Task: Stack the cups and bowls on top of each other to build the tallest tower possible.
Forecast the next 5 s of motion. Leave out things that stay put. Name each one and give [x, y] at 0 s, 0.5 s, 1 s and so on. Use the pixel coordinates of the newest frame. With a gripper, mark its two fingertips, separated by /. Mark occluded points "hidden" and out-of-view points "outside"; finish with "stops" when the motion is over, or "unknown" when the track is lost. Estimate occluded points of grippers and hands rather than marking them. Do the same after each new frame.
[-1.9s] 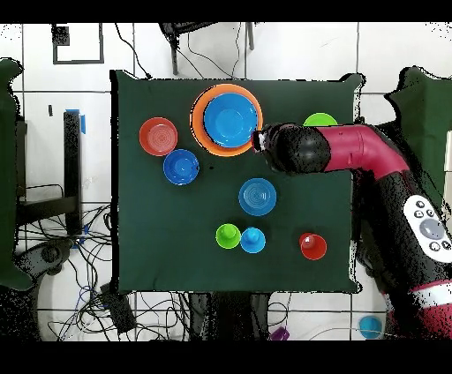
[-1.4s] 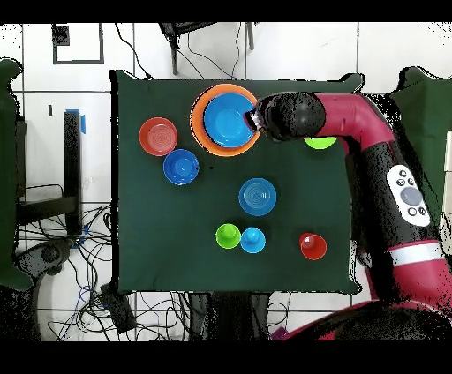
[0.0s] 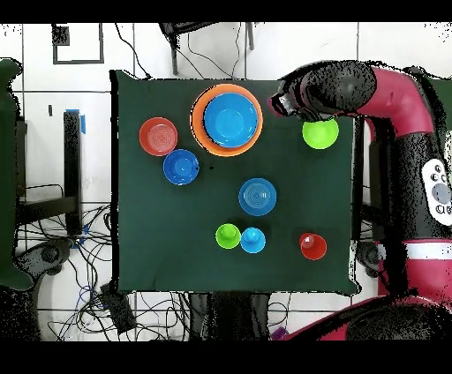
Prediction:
gripper: [274, 102]/[286, 93] [312, 96]/[325, 87] [340, 81]/[356, 71] [336, 88]/[352, 78] [317, 114]/[332, 108] [303, 141]/[317, 136] [294, 153]/[307, 148] [295, 153]/[308, 147] [310, 162]/[324, 156] [312, 178]/[326, 173] [302, 181]/[316, 175]

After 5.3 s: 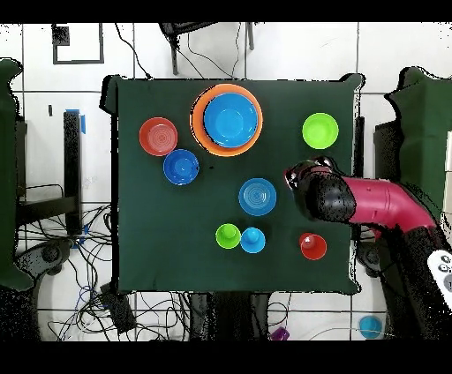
gripper: [296, 165]/[310, 158] [301, 128]/[315, 122] [305, 104]/[320, 99] [292, 93]/[306, 89] [266, 102]/[279, 98] [257, 99]/[270, 94] [268, 87]/[282, 82] [287, 78]/[302, 72] [299, 78]/[315, 73] [299, 85]/[314, 80] [285, 90]/[299, 86]

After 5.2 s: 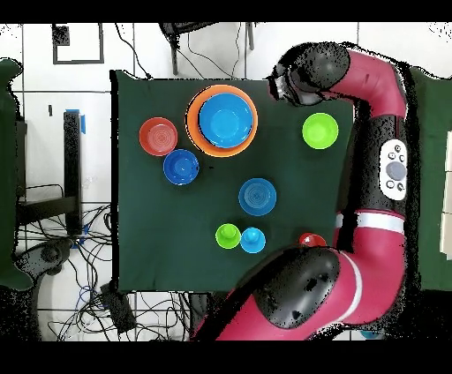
gripper: [277, 92]/[290, 88] [263, 90]/[277, 86] [275, 72]/[290, 69] [295, 54]/[310, 51] [320, 24]/[337, 21] [321, 9]/[338, 7] [308, 14]/[325, 12] [289, 44]/[305, 38] [280, 68]/[296, 62] [286, 76]/[301, 70] [282, 83]/[297, 78]

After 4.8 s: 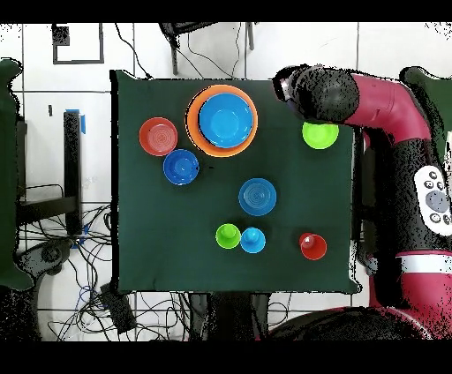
gripper: [285, 80]/[300, 74] [278, 89]/[292, 83] [274, 92]/[288, 87] [281, 92]/[296, 87] [308, 99]/[323, 94] [307, 116]/[322, 111] [295, 134]/[310, 128] [291, 136]/[305, 130] [290, 133]/[304, 127] [300, 119]/[315, 113] [309, 103]/[324, 98]

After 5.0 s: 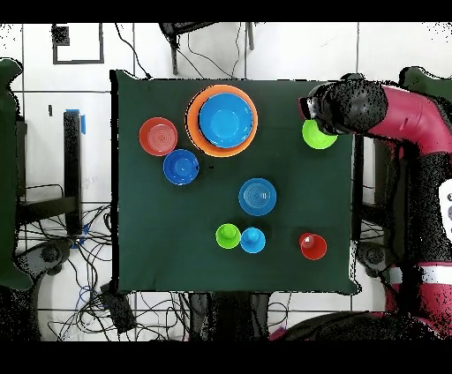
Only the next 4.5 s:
gripper: [309, 103]/[324, 98] [303, 103]/[317, 98] [294, 107]/[308, 102] [278, 109]/[292, 103] [278, 106]/[292, 101] [288, 102]/[302, 98] [296, 97]/[310, 93] [298, 98]/[313, 93] [285, 113]/[299, 107] [268, 133]/[281, 126]

